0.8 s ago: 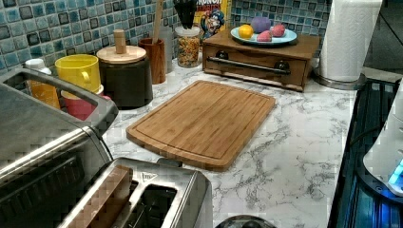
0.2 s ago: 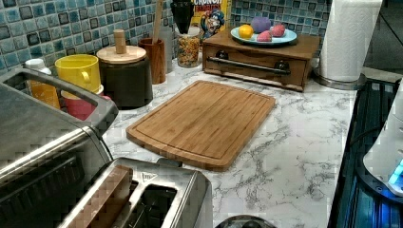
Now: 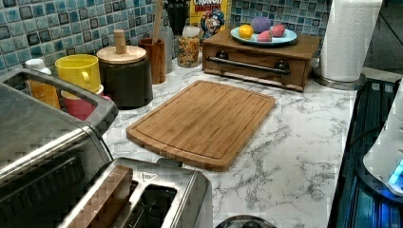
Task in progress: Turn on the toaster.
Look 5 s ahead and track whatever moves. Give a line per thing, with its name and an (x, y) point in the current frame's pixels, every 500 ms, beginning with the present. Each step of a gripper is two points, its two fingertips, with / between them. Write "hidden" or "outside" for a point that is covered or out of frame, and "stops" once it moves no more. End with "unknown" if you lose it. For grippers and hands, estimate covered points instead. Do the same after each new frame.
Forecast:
brown bread slice: (105, 201) (105, 201) (105, 201) (105, 201) (105, 201) (105, 201) (105, 201) (105, 201) (105, 202) (105, 205) (106, 210)
black robot gripper: (177, 35)/(179, 33) (161, 44)/(163, 43) (151, 60)/(154, 59) (165, 88)/(167, 86) (170, 112)/(173, 110) (173, 134)/(176, 132) (162, 148)/(165, 146) (154, 153)/(156, 150) (164, 163)/(166, 161) (171, 170)/(173, 167) (168, 180)/(171, 177)

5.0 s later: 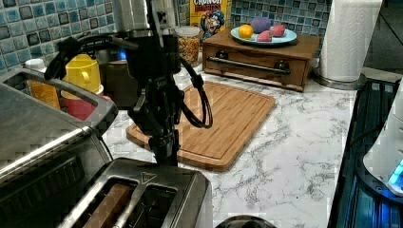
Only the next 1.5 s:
black robot gripper: (168, 180)/(171, 177) (167, 192)/(169, 190) stops

